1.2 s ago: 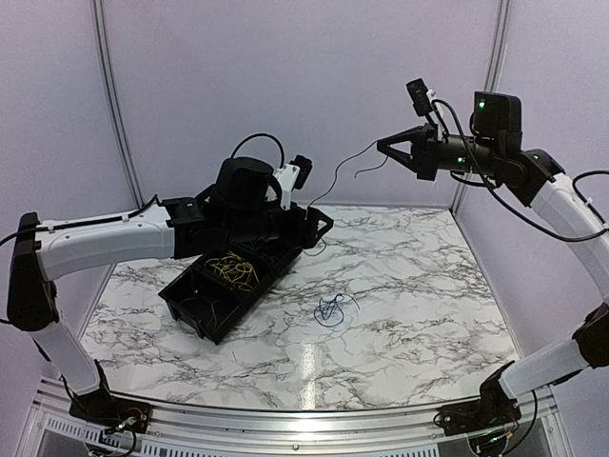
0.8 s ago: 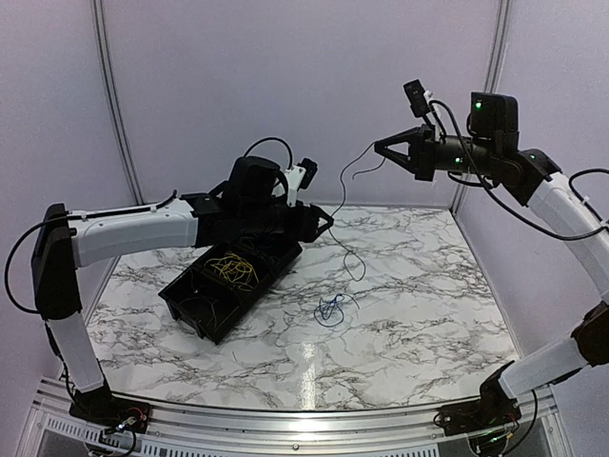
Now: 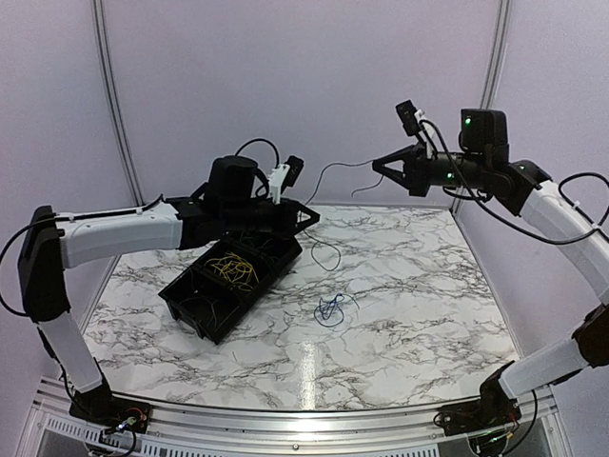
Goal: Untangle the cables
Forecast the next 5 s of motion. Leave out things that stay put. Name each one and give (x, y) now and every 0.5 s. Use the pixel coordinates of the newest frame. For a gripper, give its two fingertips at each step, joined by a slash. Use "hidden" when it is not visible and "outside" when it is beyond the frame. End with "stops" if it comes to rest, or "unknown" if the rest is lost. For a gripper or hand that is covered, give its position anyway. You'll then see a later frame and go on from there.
thin dark grey cable: (330, 211) (273, 232) (216, 254) (191, 287) (195, 296) stops
thin blue cable: (332, 308) (332, 308) (332, 308) (332, 308) (332, 308) (332, 308) (332, 308) (330, 305) (325, 288) (326, 269) (348, 242)
robot's left gripper: (317, 217)/(318, 218) (261, 176)/(261, 176) (195, 215)/(195, 215) (188, 255)/(189, 255) (203, 281)/(203, 281) (203, 296)/(205, 299) (185, 267)/(206, 290) (183, 223)/(209, 241) (243, 229)/(269, 236) (303, 236)/(325, 237) (325, 268)/(340, 270)
robot's right gripper: (374, 166)/(374, 166) (335, 245)/(339, 234) (341, 248)/(345, 232) (343, 251)/(347, 236) (357, 256)/(361, 239) (366, 280)/(372, 264) (362, 307)/(366, 291) (347, 302)/(350, 292) (345, 265)/(345, 265) (343, 236)/(343, 236) (348, 154)/(348, 154)

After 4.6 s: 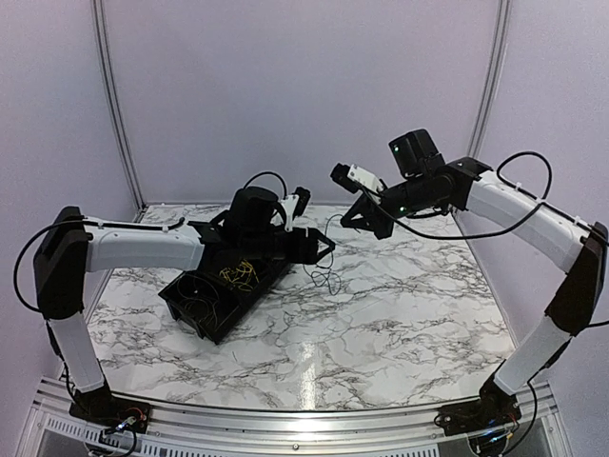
thin blue cable: (326, 264) (346, 238) (337, 223) (334, 217) (326, 212) (326, 215) (291, 205) (265, 204) (259, 229) (260, 239) (262, 240)
robot's left gripper: (314, 245)/(334, 247) (322, 277)/(336, 279) (302, 296)/(319, 299) (278, 259)/(300, 267) (308, 231)/(326, 238) (321, 229)/(321, 229) (291, 195)/(291, 195) (266, 188)/(267, 188) (262, 217)/(262, 217) (259, 234)/(260, 234) (255, 240)/(259, 240)
robot's right gripper: (342, 224)/(342, 224) (356, 121)/(356, 121) (356, 136)/(356, 136) (353, 146)/(353, 145) (351, 146)/(351, 146) (358, 153)/(358, 153) (365, 231)/(372, 223) (370, 220)/(378, 210) (373, 222)/(381, 212) (376, 226)/(384, 215) (376, 226)/(384, 215)

